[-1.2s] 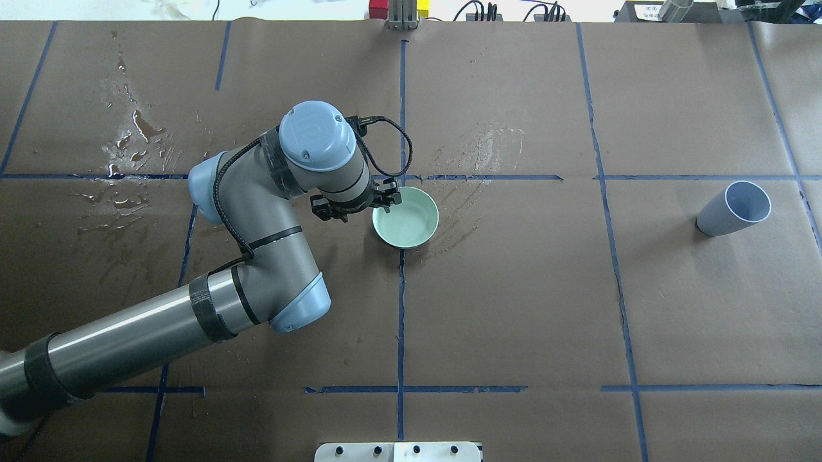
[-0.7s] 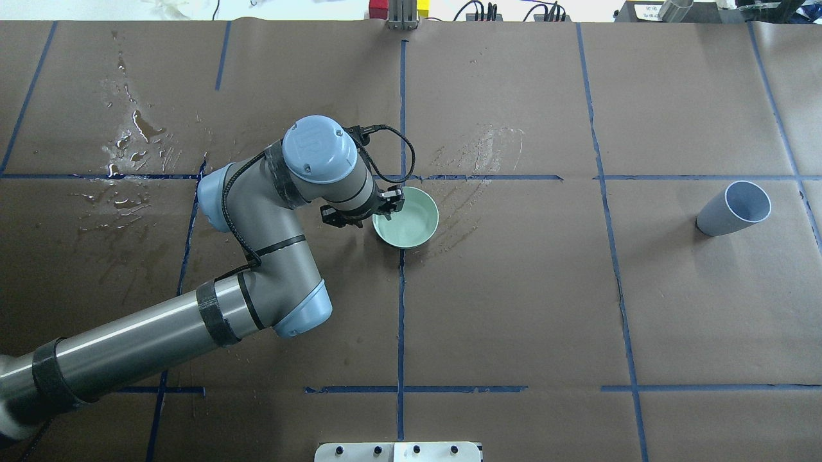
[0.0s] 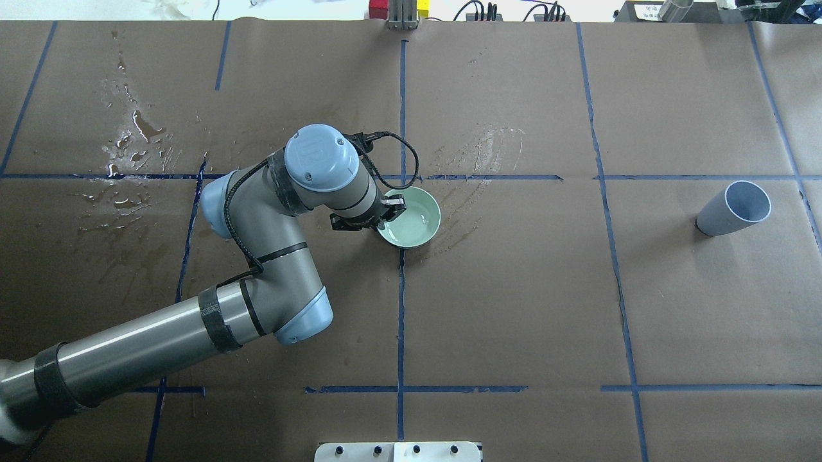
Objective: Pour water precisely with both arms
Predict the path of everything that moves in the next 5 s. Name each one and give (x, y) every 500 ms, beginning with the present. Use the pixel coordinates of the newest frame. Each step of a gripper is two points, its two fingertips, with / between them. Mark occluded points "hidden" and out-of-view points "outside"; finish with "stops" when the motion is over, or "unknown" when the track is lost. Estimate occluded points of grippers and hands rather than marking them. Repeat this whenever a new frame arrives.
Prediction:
pale green bowl: (408, 217) (363, 206) (318, 196) (273, 185) (139, 202) (74, 219) (64, 227) (70, 229) stops
robot's left gripper: (378, 228)/(379, 227) (381, 222)/(382, 222) (336, 206)/(337, 206) (237, 192)/(238, 192) (105, 197)/(106, 197) (43, 222)/(44, 222) (40, 226)/(41, 227) (39, 225)/(49, 226) (11, 211)/(46, 214) outside outside

